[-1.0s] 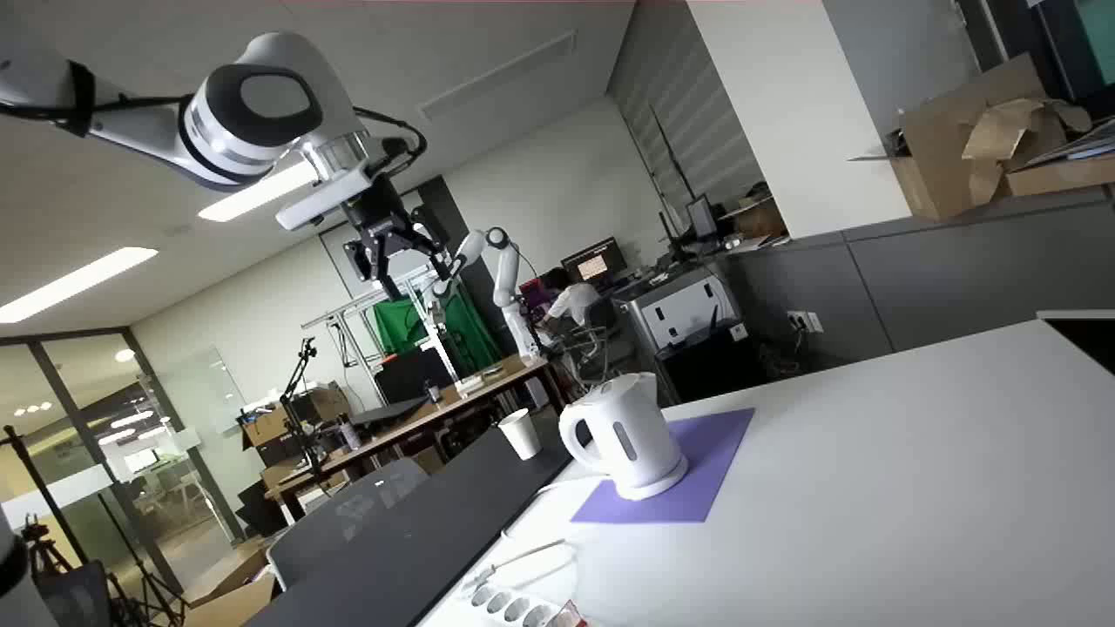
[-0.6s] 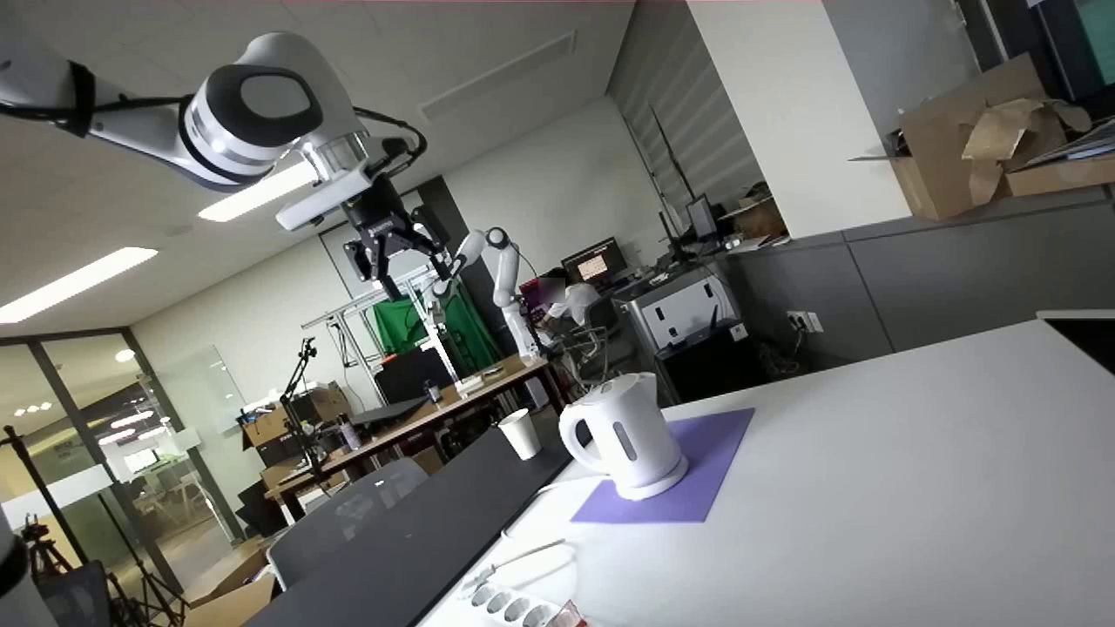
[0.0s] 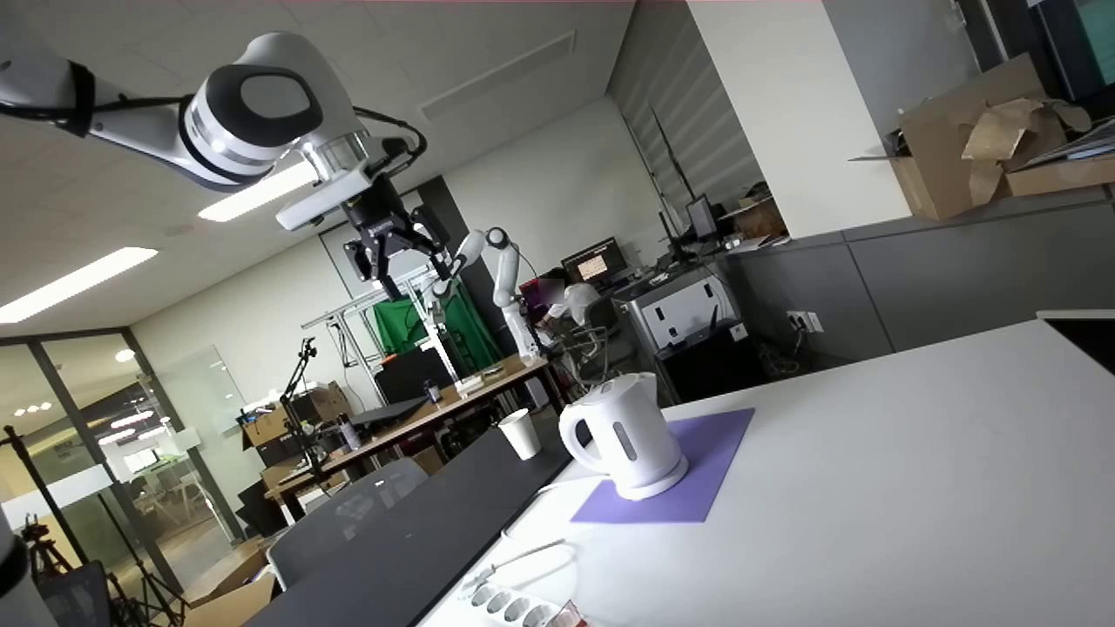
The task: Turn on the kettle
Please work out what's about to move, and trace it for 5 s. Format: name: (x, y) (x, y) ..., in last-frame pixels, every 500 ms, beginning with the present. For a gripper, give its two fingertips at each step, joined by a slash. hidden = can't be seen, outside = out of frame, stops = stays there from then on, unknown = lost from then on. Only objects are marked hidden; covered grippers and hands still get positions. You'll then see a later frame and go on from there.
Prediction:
gripper: (447, 278)/(401, 298) (463, 281)/(418, 302) (512, 327)/(479, 345) (539, 369)/(528, 376) (544, 380)/(544, 380) (542, 382)/(542, 382) (541, 386)/(541, 386) (549, 400)/(549, 400) (557, 405)/(557, 405) (564, 402)/(564, 403) (567, 402)/(567, 403)

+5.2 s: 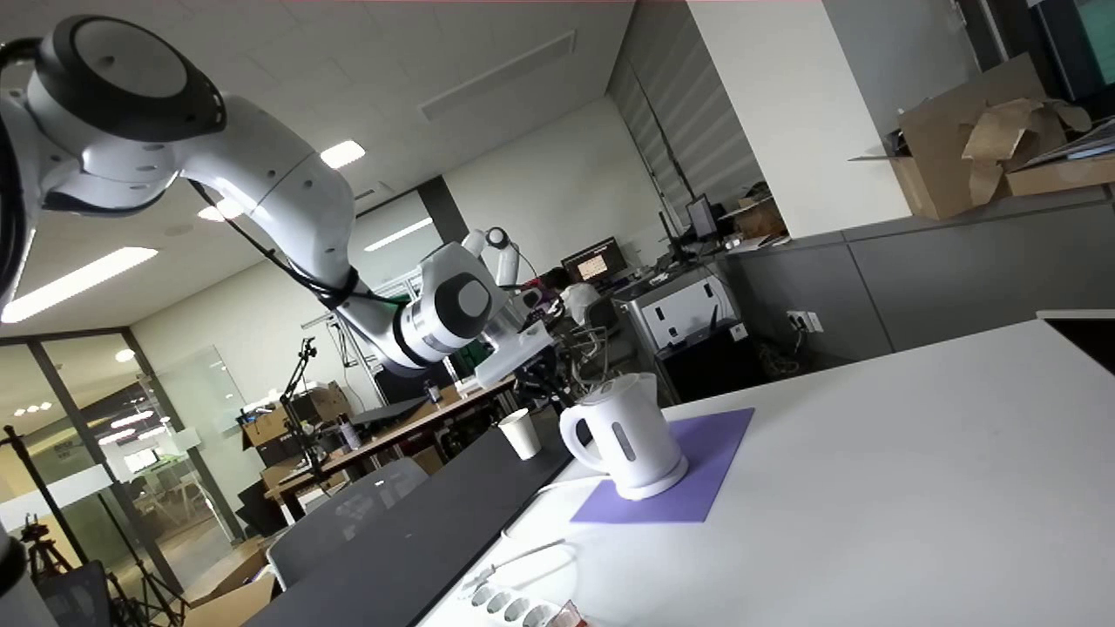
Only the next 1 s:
gripper: (571, 402)/(570, 402) (579, 397)/(579, 397) (565, 370)/(562, 372)

